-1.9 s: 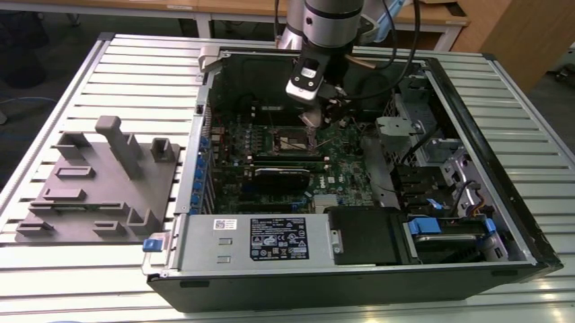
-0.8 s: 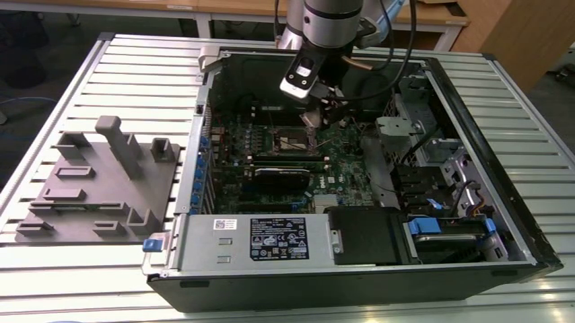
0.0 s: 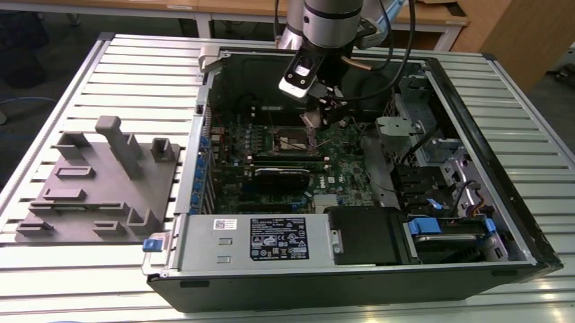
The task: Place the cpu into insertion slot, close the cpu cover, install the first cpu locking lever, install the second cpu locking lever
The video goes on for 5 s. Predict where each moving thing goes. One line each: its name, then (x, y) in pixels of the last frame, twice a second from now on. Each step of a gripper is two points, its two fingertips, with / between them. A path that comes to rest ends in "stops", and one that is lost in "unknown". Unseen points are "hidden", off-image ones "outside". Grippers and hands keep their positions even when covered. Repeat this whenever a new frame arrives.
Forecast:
silver square cpu: (314, 117) (313, 118) (312, 119) (311, 120) (309, 121) (309, 122) (309, 123) (308, 123) (308, 124) (306, 124) (303, 125)
gripper: (321, 151)/(309, 138) (321, 152)/(309, 138) (321, 153)/(309, 140) (319, 154)/(308, 141) (316, 155)/(306, 141) (314, 156)/(305, 142) (314, 157)/(306, 143) (313, 158)/(306, 144) (312, 160)/(307, 145) (310, 160)/(306, 145) (306, 160)/(302, 146)

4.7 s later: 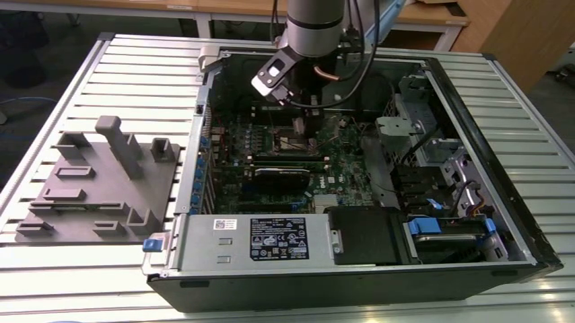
silver square cpu: (305, 125) (302, 125) (299, 126) (297, 128) stops
gripper: (309, 160)/(305, 145) (305, 161)/(301, 146) (302, 162)/(299, 147) (300, 163)/(297, 148) stops

